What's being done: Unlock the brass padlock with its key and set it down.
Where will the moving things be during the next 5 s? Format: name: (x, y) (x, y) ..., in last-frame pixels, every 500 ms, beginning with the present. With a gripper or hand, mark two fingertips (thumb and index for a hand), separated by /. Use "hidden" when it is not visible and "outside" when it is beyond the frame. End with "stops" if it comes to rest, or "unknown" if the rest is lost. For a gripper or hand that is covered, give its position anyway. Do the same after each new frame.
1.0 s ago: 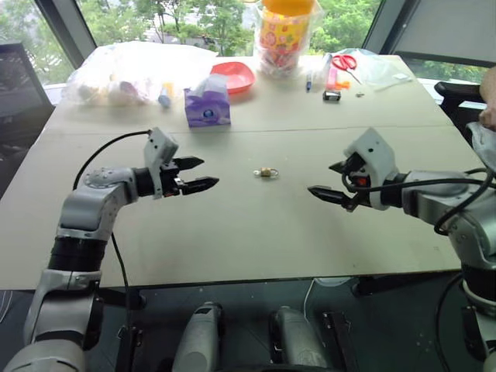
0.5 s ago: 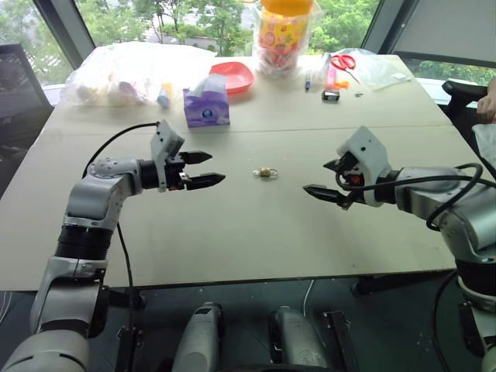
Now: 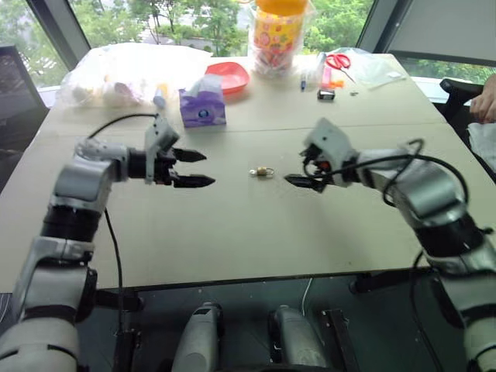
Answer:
brass padlock: (264, 172) (267, 172) (266, 167) (257, 112) (261, 105) (259, 106) (258, 109) (259, 110) stops
small silver key: (253, 172) (256, 173) (256, 166) (242, 113) (246, 105) (243, 107) (242, 109) stops
left gripper: (207, 158)/(215, 181) (200, 157)/(207, 181) (204, 158)/(213, 181) (235, 112)/(236, 114) (247, 103)/(248, 105) (250, 112)/(250, 115) (248, 111)/(249, 113) (247, 109)/(247, 111) (250, 112)/(250, 113) (250, 111)/(250, 114) (253, 97)/(259, 106)
right gripper: (300, 154)/(284, 177) (263, 164)/(258, 181) (262, 163)/(260, 172) (251, 105)/(252, 119) (255, 98)/(255, 112) (253, 98)/(253, 114) (252, 101)/(253, 116) (253, 102)/(253, 117) stops
human hand: (477, 115)/(470, 111) (475, 119)/(468, 115) (471, 121)/(464, 117) (442, 101)/(435, 99) (444, 111)/(437, 105) (446, 103)/(440, 96) outside outside outside outside outside

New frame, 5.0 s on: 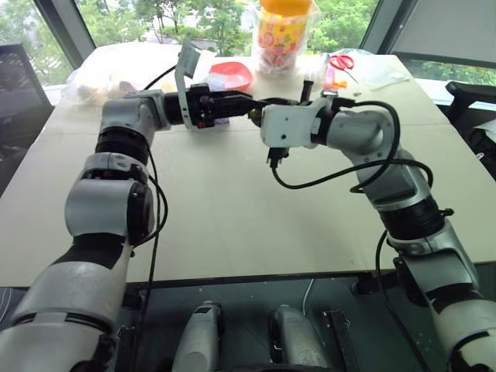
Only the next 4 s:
brass padlock: (260, 113) (260, 112) (260, 115) (257, 122) (258, 130) (258, 114) (290, 143) (277, 182) (277, 180)
small silver key: (243, 112) (244, 112) (243, 115) (239, 121) (241, 128) (241, 109) (277, 141) (267, 184) (266, 183)
left gripper: (253, 97)/(259, 106) (258, 107)/(258, 111) (262, 113)/(261, 117) (254, 119)/(253, 123) (257, 126)/(255, 132) (258, 106)/(257, 112) (291, 137)/(289, 141) (281, 174)/(277, 181) (238, 146)/(248, 156)
right gripper: (253, 104)/(253, 120) (253, 102)/(254, 119) (264, 81)/(256, 129) (271, 115)/(270, 119) (263, 124)/(261, 127) (261, 148)/(260, 151) (274, 173)/(272, 176) (286, 171)/(284, 174) (305, 181)/(302, 184)

